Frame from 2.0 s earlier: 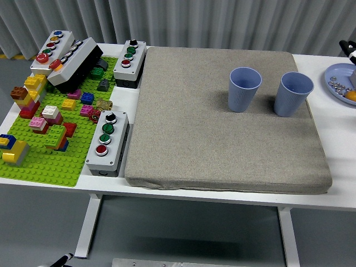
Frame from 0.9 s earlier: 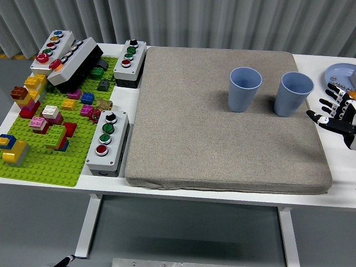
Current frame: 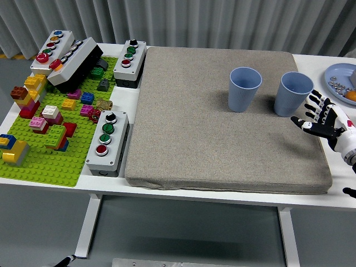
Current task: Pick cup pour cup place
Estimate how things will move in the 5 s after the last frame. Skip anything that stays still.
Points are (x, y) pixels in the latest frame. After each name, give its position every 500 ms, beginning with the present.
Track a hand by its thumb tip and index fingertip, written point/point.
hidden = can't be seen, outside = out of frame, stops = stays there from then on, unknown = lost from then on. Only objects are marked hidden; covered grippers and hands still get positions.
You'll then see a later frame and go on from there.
right robot hand: (292, 118)/(313, 92) (290, 116)/(312, 90) (294, 115)/(315, 90) (291, 114)/(313, 89) (291, 111)/(313, 86) (286, 103)/(309, 78) (284, 101)/(306, 75) (285, 100)/(306, 74) (287, 101)/(309, 76) (284, 107)/(306, 89) (285, 105)/(306, 87)
left robot hand: (75, 257)/(73, 266) (75, 255)/(75, 266) (75, 255)/(75, 266) (75, 255)/(75, 266) (75, 255)/(75, 266) (75, 254)/(75, 265) (76, 252)/(76, 264) (76, 251)/(76, 264) (77, 251)/(76, 264) (77, 251)/(77, 264) (78, 249)/(78, 260)

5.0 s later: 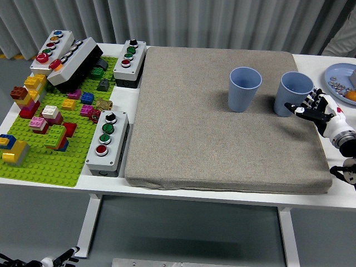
blue plastic cup: (293, 94) (293, 94) (293, 94) (292, 94) (290, 94) (289, 89) (288, 76) (283, 68) (282, 62) (277, 60) (276, 59)
right robot hand: (285, 105)/(306, 87) (283, 102)/(304, 85) (280, 99)/(301, 83) (278, 98)/(298, 83) (277, 99)/(297, 83) (276, 96)/(295, 78) (276, 88)/(294, 62) (272, 82)/(288, 54) (272, 79)/(285, 46) (267, 78)/(278, 44) (269, 77)/(276, 41)

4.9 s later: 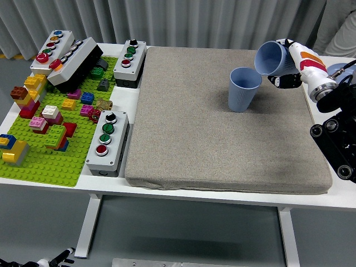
blue plastic cup: (276, 60) (275, 57) (274, 58) (276, 58) (276, 59) (275, 59) (274, 60) (272, 60) (269, 60) (270, 57) (270, 57)
right robot hand: (269, 78)/(277, 42) (268, 75)/(274, 38) (269, 77)/(273, 40) (271, 76)/(273, 39) (271, 76)/(272, 40) (271, 77)/(270, 41) (270, 77)/(268, 42) (268, 78)/(265, 42) (266, 78)/(261, 43) (268, 74)/(262, 39) (269, 74)/(262, 39)

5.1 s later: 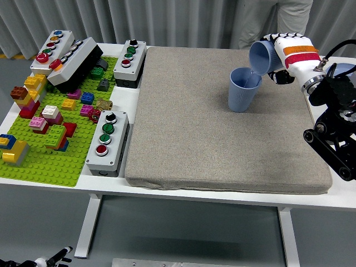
blue plastic cup: (270, 57) (270, 57) (273, 57) (290, 50) (296, 60) (289, 81) (284, 92) (284, 95) stops
right robot hand: (269, 73)/(262, 39) (270, 73)/(262, 39) (268, 75)/(270, 38) (277, 60)/(295, 38) (281, 65)/(305, 50) (274, 87)/(298, 71) (270, 96)/(293, 82) (270, 100)/(293, 86) (269, 100)/(292, 85) (268, 101)/(291, 86) (268, 104)/(291, 87)

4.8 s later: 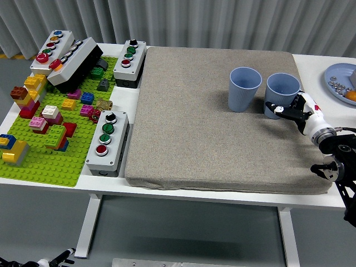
right robot hand: (266, 103)/(290, 87) (270, 105)/(293, 88) (278, 117)/(299, 94) (294, 103)/(314, 78) (321, 51)/(347, 18) (331, 54)/(350, 17) (342, 56)/(353, 17) outside outside outside outside

